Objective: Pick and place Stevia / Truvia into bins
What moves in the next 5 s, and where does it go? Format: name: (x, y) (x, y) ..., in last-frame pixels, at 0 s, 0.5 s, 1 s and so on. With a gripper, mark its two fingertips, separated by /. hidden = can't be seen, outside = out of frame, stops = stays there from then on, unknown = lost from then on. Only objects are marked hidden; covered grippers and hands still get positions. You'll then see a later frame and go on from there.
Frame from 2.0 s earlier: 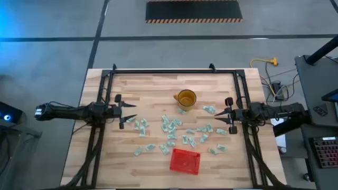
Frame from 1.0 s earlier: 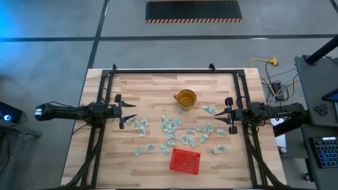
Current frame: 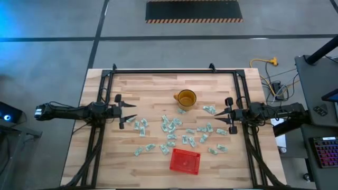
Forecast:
robot's left gripper: (137, 108)/(137, 115) (137, 108)/(137, 115) (137, 105)/(138, 113) (135, 102)/(137, 110) (134, 100)/(135, 108) (139, 111)/(138, 119) (144, 117)/(144, 124) (133, 113)/(136, 119) (127, 113)/(130, 118) stops
robot's right gripper: (214, 118)/(214, 116) (215, 117)/(215, 116) (216, 116)/(215, 115) (215, 117)/(215, 115) (215, 117)/(214, 115) (212, 119)/(212, 117) (211, 123)/(210, 121) stops

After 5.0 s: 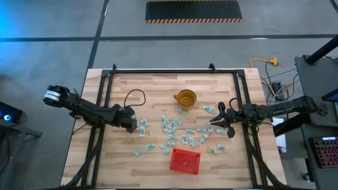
green and white sweetener packet: hidden hidden hidden (159, 136) (167, 145) (177, 156) (181, 160) stops
robot's left gripper: (128, 116)/(131, 120) (129, 121)/(130, 121) (132, 119)/(132, 119) (157, 129)/(157, 129) (174, 151)/(174, 151) (180, 158)/(179, 159) (179, 153)/(176, 158) (172, 150)/(169, 156) (163, 142)/(162, 148) stops
robot's right gripper: (210, 124)/(209, 122) (210, 124)/(209, 122) (210, 124)/(209, 122) (210, 124)/(209, 122) (209, 124)/(209, 122) (210, 125)/(209, 123) (213, 139)/(212, 137) (211, 150)/(210, 148) (214, 157)/(214, 155) (213, 157)/(214, 155) (213, 151)/(214, 150)

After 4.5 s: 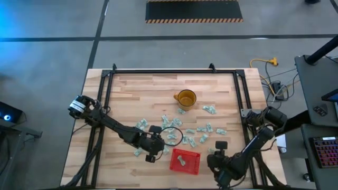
green and white sweetener packet: (213, 151) hidden hidden hidden hidden (189, 167) stops
green and white sweetener packet: (164, 149) (164, 149) (164, 149) (164, 149) (164, 149) (164, 149) (166, 150) (167, 151) (166, 149) (172, 156) (178, 161)
robot's left gripper: (163, 143)/(162, 149) (162, 143)/(161, 149) (163, 143)/(162, 149) (163, 143)/(162, 149) (163, 143)/(162, 149) (163, 143)/(162, 149) (163, 144)/(161, 150) (161, 148)/(161, 148) (162, 145)/(162, 145) (170, 154)/(170, 154) (175, 156)/(175, 157)
robot's right gripper: (213, 157)/(214, 155) (213, 151)/(214, 150) (213, 154)/(213, 152) (210, 154)/(210, 154) (197, 161)/(197, 161) (193, 163)/(192, 161) (194, 165)/(193, 161) (196, 167)/(196, 164) (212, 157)/(212, 155) (215, 155)/(215, 153) (216, 152)/(216, 150)

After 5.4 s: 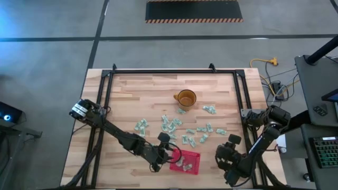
robot's left gripper: (175, 151)/(173, 157) (172, 148)/(170, 155) (171, 148)/(170, 155) (170, 148)/(168, 154) (160, 142)/(160, 149) (160, 144)/(159, 150) (158, 143)/(157, 150) (150, 142)/(151, 148) (150, 144)/(151, 150) (151, 146)/(151, 147) (157, 147)/(157, 147)
robot's right gripper: (222, 146)/(223, 143) (222, 147)/(223, 144) (222, 147)/(223, 145) (218, 149)/(218, 149) (204, 155)/(204, 155) (194, 159)/(194, 159) (193, 160)/(192, 158) (193, 164)/(192, 160) (196, 165)/(195, 161) (197, 165)/(196, 161) (211, 151)/(212, 148)

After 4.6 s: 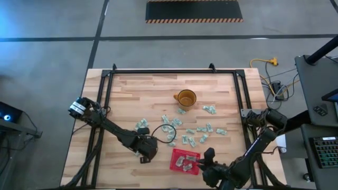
green and white sweetener packet: (204, 138) (204, 138) (204, 138) (204, 138) (204, 138) (204, 138) (204, 138) (204, 139) (206, 145) (206, 147) hidden
robot's left gripper: (151, 146)/(151, 147) (160, 148)/(160, 148) (175, 161)/(175, 161) (179, 157)/(177, 163) (170, 150)/(168, 157) stops
robot's right gripper: (198, 164)/(197, 160) (212, 150)/(212, 147) (213, 148)/(213, 145) (212, 146)/(212, 144) (208, 140)/(208, 138) (206, 140)/(205, 138) (204, 138)/(204, 136) (205, 143)/(205, 142) (209, 144)/(209, 144) (207, 147)/(207, 146) (206, 152)/(206, 147)

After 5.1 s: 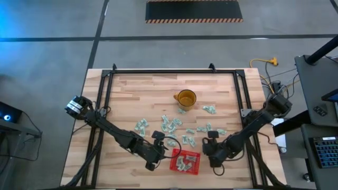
robot's left gripper: (168, 150)/(166, 156) (168, 150)/(166, 156) (168, 150)/(166, 156) (166, 149)/(164, 155) (166, 148)/(164, 154) (160, 145)/(159, 151) (146, 142)/(148, 148) (140, 142)/(143, 148) (141, 146)/(143, 152) (137, 150)/(138, 156) (136, 149)/(138, 155)
robot's right gripper: (206, 152)/(206, 146) (206, 150)/(206, 147) (206, 150)/(206, 150) (198, 149)/(198, 149) (192, 161)/(192, 161) (194, 162)/(192, 158) (199, 163)/(198, 158) stops

